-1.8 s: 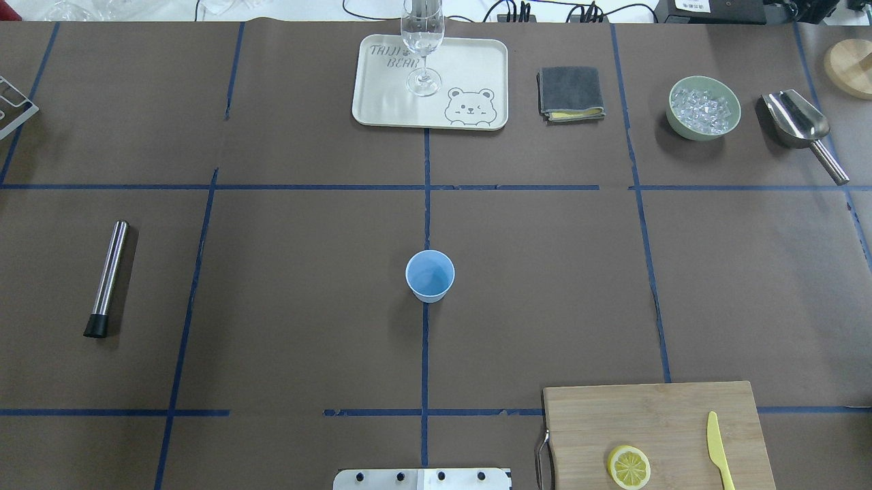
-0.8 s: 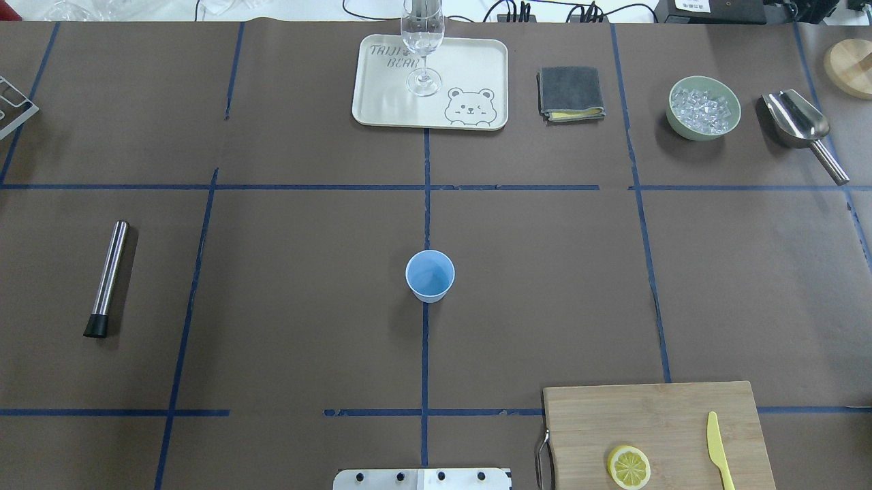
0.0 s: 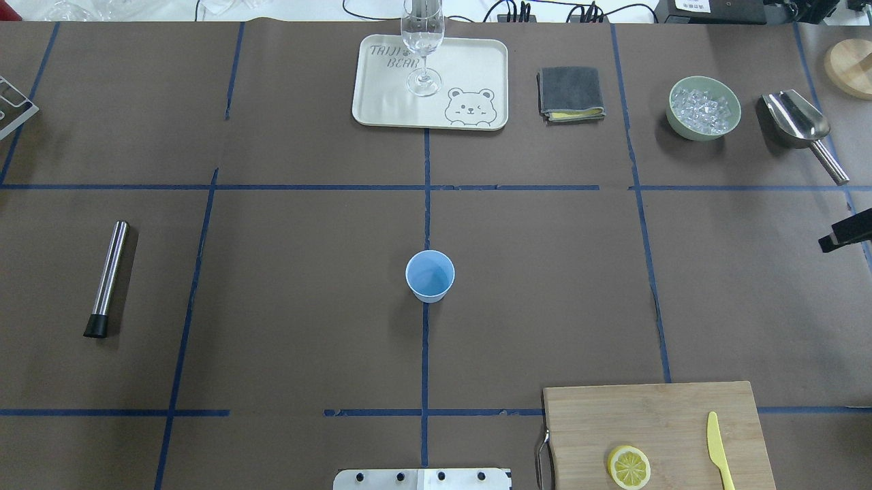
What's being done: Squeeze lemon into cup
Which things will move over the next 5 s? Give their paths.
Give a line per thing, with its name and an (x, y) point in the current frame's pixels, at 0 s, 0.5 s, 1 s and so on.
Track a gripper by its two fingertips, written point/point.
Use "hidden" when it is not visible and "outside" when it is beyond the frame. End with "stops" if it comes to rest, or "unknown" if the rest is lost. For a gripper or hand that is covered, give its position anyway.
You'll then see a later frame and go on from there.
lemon slice: (627, 465) (627, 465) (627, 465) (627, 465) (627, 465) (627, 465) (627, 465) (627, 465) (623, 465) (601, 463) (593, 463)
robot's right gripper: (827, 247)/outside (698, 308)/(748, 308) (654, 393)/(708, 389) (613, 457)/(668, 453) (606, 459)/(661, 459) (597, 457)/(652, 458) (598, 455)/(648, 457) (599, 461)/(649, 463) (602, 463)/(647, 465) (606, 463)/(642, 465) (613, 463)/(640, 464)

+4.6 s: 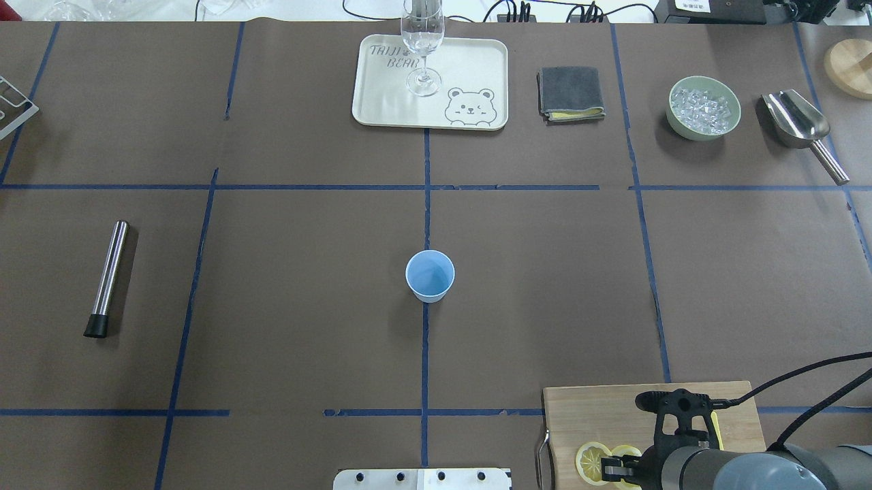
lemon slice: (625, 465) (629, 464) (620, 449) (569, 411) (489, 334) (447, 293) (428, 275) stops
robot's right gripper: (608, 463)/(639, 465) (614, 463)/(641, 464) (606, 445)/(633, 448) (554, 408)/(581, 413) (471, 324)/(498, 333) (422, 274)/(449, 283) (416, 267)/(443, 277) (418, 267)/(446, 277) (417, 266)/(448, 278) (416, 266)/(452, 279) (410, 263)/(455, 280)

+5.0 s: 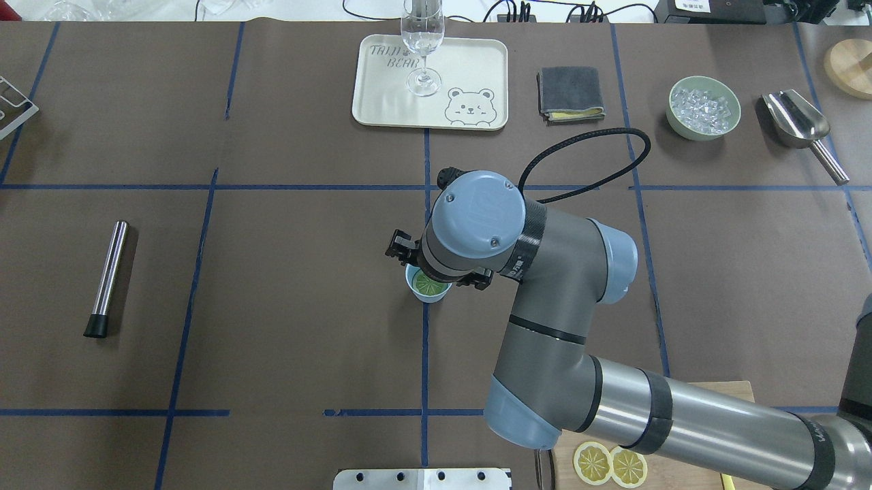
steel muddler with black tip: (108, 279) (108, 279) (108, 279) (108, 279) (108, 279) (105, 280) (104, 280) (111, 270) (154, 220) (209, 190) (306, 185)
robot's left gripper: outside outside outside/(20, 229) (53, 225)/(96, 226) (94, 240)/(134, 242) (101, 248)/(130, 250) (110, 252)/(124, 253) (116, 239)/(131, 240) (140, 190)/(156, 190) (200, 147)/(216, 148) (292, 144)/(309, 147)
robot's right gripper: (409, 262)/(457, 280) (469, 255)/(523, 275) (558, 255)/(614, 263) (609, 260)/(664, 263) (614, 264)/(668, 266) (612, 264)/(665, 266) (614, 261)/(667, 265) (616, 257)/(670, 262) (619, 254)/(672, 259) (624, 250)/(678, 256) (635, 239)/(689, 247)

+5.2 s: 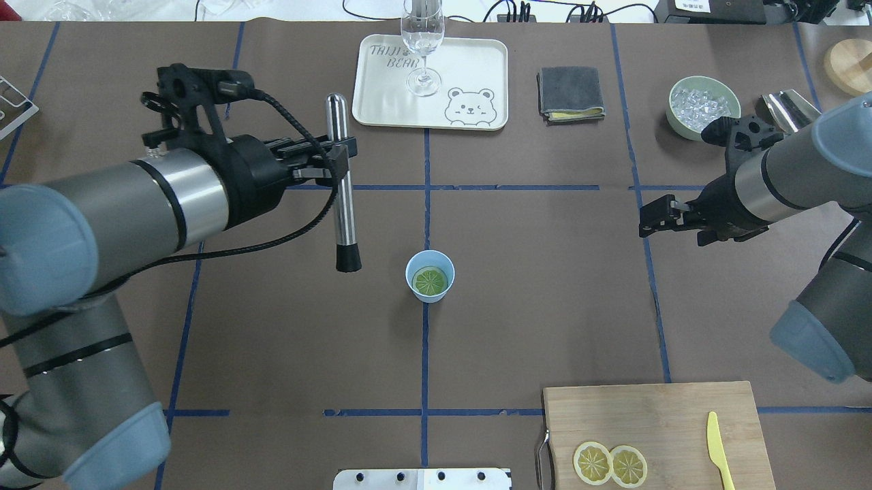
steel muddler with black tip: (342, 184) (397, 203) (421, 214) (422, 223) (424, 234) (428, 247) (436, 226) (443, 203) (395, 223) (299, 246) (186, 261)
robot's left gripper: (332, 143)/(350, 145) (389, 165)/(407, 170) (415, 182)/(433, 186) (414, 188)/(430, 193) (417, 208)/(433, 213) (422, 218)/(437, 223) (431, 213)/(447, 219) (443, 171)/(461, 179) (413, 181)/(428, 192) (305, 230)/(317, 239) (187, 241)/(201, 247)
robot's right gripper: (642, 233)/(696, 241) (661, 226)/(715, 234) (678, 218)/(732, 229) (680, 218)/(733, 229) (679, 218)/(733, 229) (679, 218)/(732, 229) (679, 218)/(732, 229) (680, 218)/(733, 229) (682, 219)/(735, 230) (685, 221)/(738, 233) (694, 228)/(748, 240)

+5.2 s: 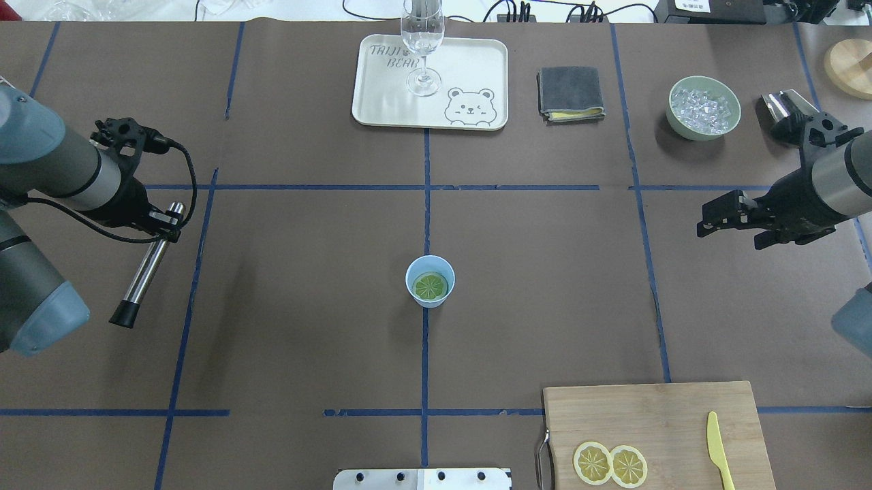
steel muddler with black tip: (149, 265) (136, 262) (126, 271) (121, 282) (119, 284) (118, 285) (119, 287) stops
robot's left gripper: (164, 234)/(179, 238) (142, 229)/(158, 231) (130, 243)/(145, 244) (125, 256)/(140, 256) (124, 255)/(139, 256) (123, 257)/(138, 258) (123, 258)/(138, 258) (120, 257)/(140, 258) (114, 245)/(151, 247) (26, 177)/(81, 186) outside
robot's right gripper: (700, 232)/(753, 243) (703, 237)/(756, 247) (702, 238)/(755, 248) (702, 237)/(755, 248) (702, 237)/(755, 247) (702, 238)/(754, 248) (702, 238)/(754, 248) (701, 238)/(754, 248) (708, 234)/(760, 245) (782, 209)/(835, 211) outside

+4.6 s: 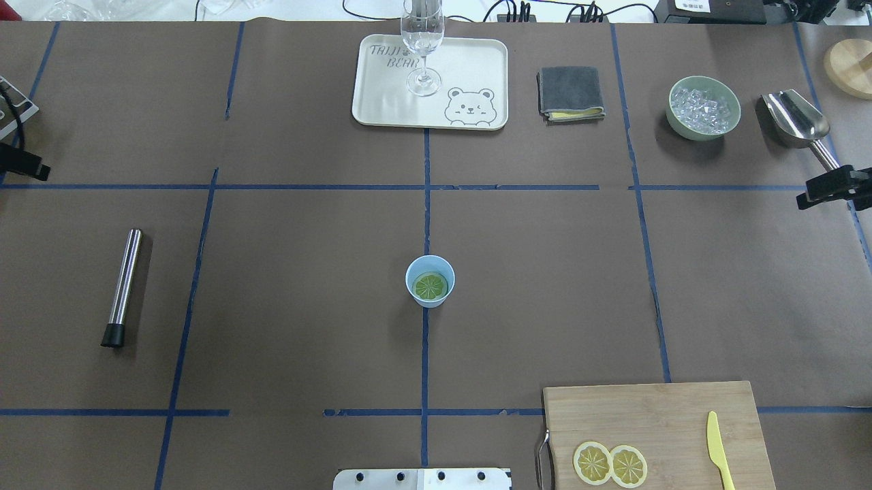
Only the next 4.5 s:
robot's left gripper: outside/(50, 177) outside outside outside outside outside outside outside stops
robot's right gripper: (802, 205)/(854, 205) outside outside outside outside outside outside stops

